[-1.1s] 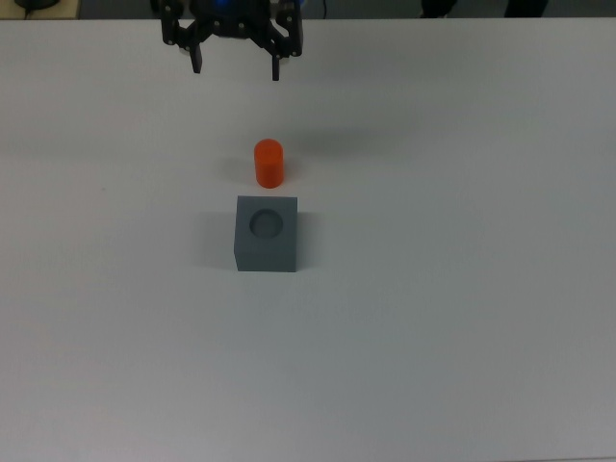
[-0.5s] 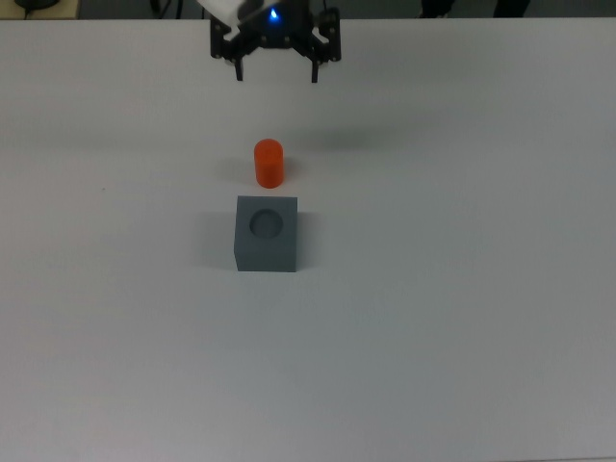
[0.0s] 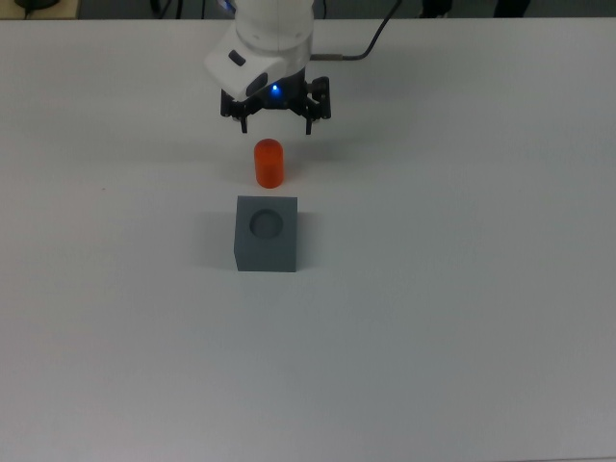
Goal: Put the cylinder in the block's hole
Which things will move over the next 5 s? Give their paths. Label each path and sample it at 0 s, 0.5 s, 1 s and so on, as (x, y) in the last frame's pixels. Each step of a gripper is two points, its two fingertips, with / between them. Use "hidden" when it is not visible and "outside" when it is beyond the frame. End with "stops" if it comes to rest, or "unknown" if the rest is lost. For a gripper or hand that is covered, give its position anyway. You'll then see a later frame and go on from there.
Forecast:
orange cylinder: (269, 164) (269, 164) (265, 164) (260, 164) (258, 162) (263, 183) (265, 205) (265, 210) stops
gripper: (249, 129)/(307, 130) (235, 147)/(290, 150) (242, 154)/(283, 156) (249, 156)/(276, 158) (245, 152)/(275, 153) (249, 171)/(280, 172) (250, 194)/(282, 195) (248, 197)/(285, 199) (234, 188)/(297, 192) (217, 103)/(286, 110) (207, 74)/(279, 83)

